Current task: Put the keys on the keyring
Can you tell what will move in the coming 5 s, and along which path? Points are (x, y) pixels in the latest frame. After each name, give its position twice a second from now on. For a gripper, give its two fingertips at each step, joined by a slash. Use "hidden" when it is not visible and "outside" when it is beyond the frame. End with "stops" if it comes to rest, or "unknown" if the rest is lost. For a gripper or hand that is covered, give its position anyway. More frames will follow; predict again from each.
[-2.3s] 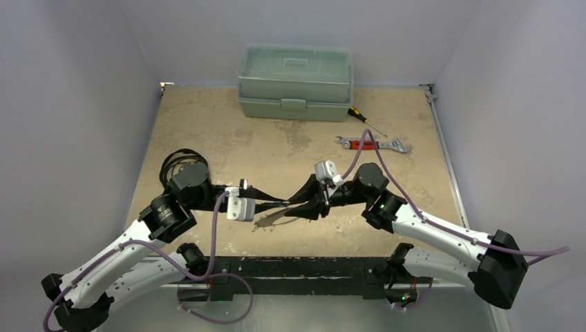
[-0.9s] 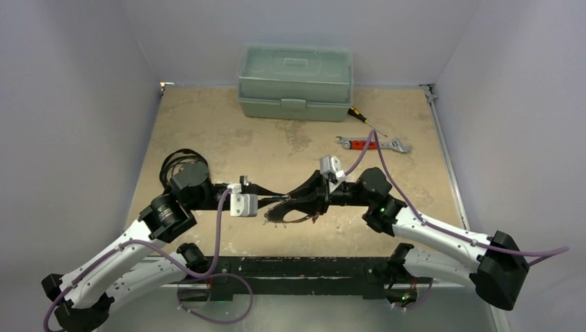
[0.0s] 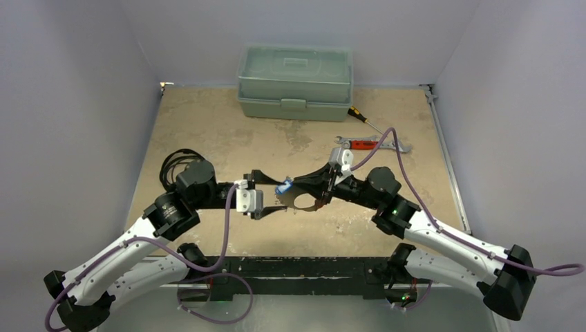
large metal keyring plate with small rings: (301, 198) (302, 200) (304, 207) (304, 213) (303, 210) (304, 207) (305, 207) (305, 205) (305, 200) (306, 202) (308, 206)
key with blue tag: (284, 187) (292, 190) (299, 203) (298, 209) (296, 205) (300, 203) (303, 205) (304, 205) (303, 200) (299, 199) (302, 205)
robot's left gripper: (287, 185)/(287, 206) (279, 170)/(284, 199) (278, 169)/(282, 184) (293, 180)/(293, 203) (299, 189)/(298, 205) (292, 186)/(293, 193) (301, 193)/(301, 198) (301, 192)/(301, 193) (301, 183)/(301, 185) (303, 177)/(303, 178) (287, 169)/(290, 181)
robot's right gripper: (293, 180)/(294, 179) (297, 183)/(297, 183) (305, 196)/(305, 196) (303, 202)/(303, 202) (301, 199)/(301, 199) (306, 196)/(306, 196) (306, 197)/(306, 196) (306, 194)/(306, 193) (305, 189)/(305, 188) (304, 190)/(304, 190) (307, 195)/(307, 195)

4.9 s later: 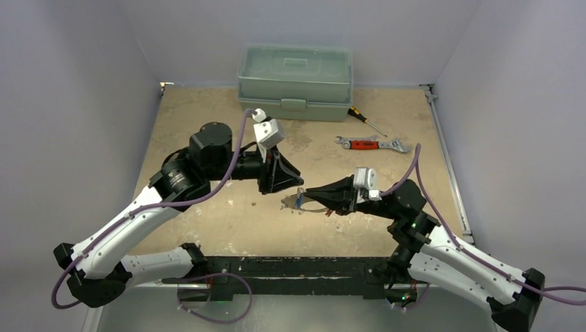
large metal keyring plate with small rings: (306, 202) (313, 218) (316, 229) (315, 230) (314, 230) (312, 229) (309, 225) (312, 226) (312, 227) (312, 223) (311, 218)
key with blue tag: (299, 199) (310, 222) (314, 236) (310, 238) (309, 236) (308, 235) (303, 228) (305, 230) (309, 232) (308, 229) (305, 224)
robot's left gripper: (301, 174)/(303, 180) (286, 174)/(289, 193) (308, 190)/(305, 205) (314, 210)/(309, 223) (313, 211)/(307, 226) (312, 213)/(306, 228) (311, 216)/(304, 232) (305, 198)/(300, 217) (312, 204)/(309, 216) (314, 209)/(311, 218) (315, 201)/(312, 214)
robot's right gripper: (305, 191)/(305, 191) (314, 213)/(314, 213) (317, 227)/(316, 227) (314, 227)/(313, 227) (313, 227)/(313, 226) (311, 226)/(311, 225) (306, 217)/(306, 216) (312, 221)/(312, 220) (317, 223)/(316, 222) (313, 219)/(313, 218) (309, 212)/(309, 212)

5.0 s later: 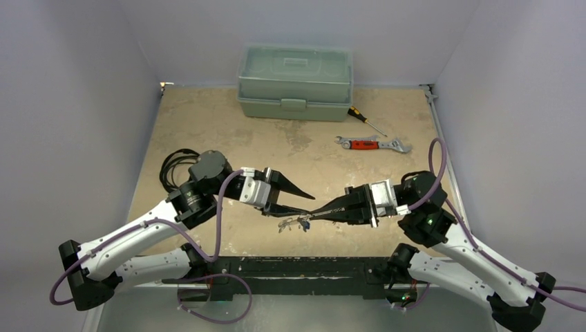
large metal keyring plate with small rings: (311, 217) (311, 210) (311, 205) (311, 204) (311, 203) (310, 203) (309, 203) (307, 201) stops
key with blue tag: (305, 224) (303, 214) (305, 209) (303, 208) (304, 206) (304, 205) (300, 205) (295, 200) (293, 196) (296, 194) (298, 192)
robot's left gripper: (315, 201)/(312, 213) (300, 169)/(303, 186) (298, 179)/(302, 197) (301, 186)/(303, 203) (305, 188)/(307, 200) (305, 192)/(306, 196) (304, 193)/(304, 195) (301, 191)/(301, 192) (297, 183)/(297, 185) (301, 185)/(301, 186) (311, 194)/(311, 206)
robot's right gripper: (309, 212)/(309, 211) (306, 202)/(306, 201) (309, 198)/(309, 197) (309, 197)/(309, 196) (309, 196)/(309, 196) (309, 194)/(309, 194) (308, 194)/(308, 193) (306, 191)/(306, 190) (296, 184)/(297, 183) (296, 184)/(296, 184) (299, 180)/(300, 180)

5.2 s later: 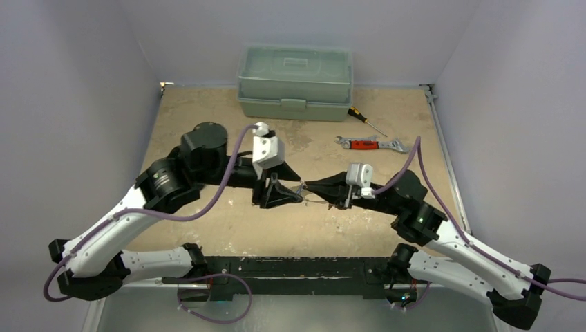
large metal keyring plate with small rings: (308, 198) (309, 208) (308, 215) (304, 213) (299, 207) (303, 200) (304, 196) (301, 200) (302, 201) (302, 207) (292, 229)
key with blue tag: (299, 191) (302, 212) (303, 217) (304, 213) (303, 209) hidden hidden (306, 193) (306, 196) (303, 198) (276, 218)
robot's left gripper: (301, 181)/(302, 198) (289, 189)/(289, 205) (304, 204)/(302, 213) (304, 210)/(303, 211) (303, 194)/(303, 196) (303, 185)/(303, 186) stops
robot's right gripper: (304, 183)/(304, 183) (309, 204)/(309, 203) (302, 211)/(302, 210) (303, 212)/(302, 211) (309, 202)/(313, 180) (315, 188)/(322, 172) (307, 191)/(311, 182) (308, 186)/(308, 185) (308, 187)/(309, 186) (306, 191)/(308, 187) (312, 196)/(317, 179)

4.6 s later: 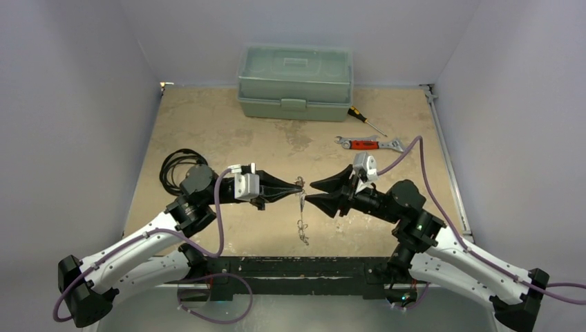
large metal keyring plate with small rings: (302, 210) (289, 236) (287, 237) (287, 237) (287, 237) (287, 237) (287, 237) (287, 237) (267, 204) (293, 206) (268, 188)
key with blue tag: (302, 198) (267, 225) (264, 226) (264, 226) (264, 226) (264, 227) (264, 227) (264, 221) (272, 199) (281, 186) (271, 182)
robot's left gripper: (302, 187)/(302, 188) (301, 179)/(301, 181) (271, 161)/(286, 171) (229, 160)/(256, 168) (216, 158)/(245, 163) (216, 158)/(245, 163) (216, 158)/(245, 163) (216, 158)/(244, 163) (214, 157)/(243, 163) (221, 156)/(249, 164) (213, 156)/(242, 161)
robot's right gripper: (306, 195)/(311, 183) (309, 189)/(317, 174) (293, 203)/(303, 192) (273, 228)/(283, 215) (255, 220)/(265, 209) (257, 218)/(265, 210) (259, 218)/(262, 216) (261, 215)/(261, 215) (270, 184)/(270, 184) (281, 171)/(281, 171) (273, 170)/(273, 170)

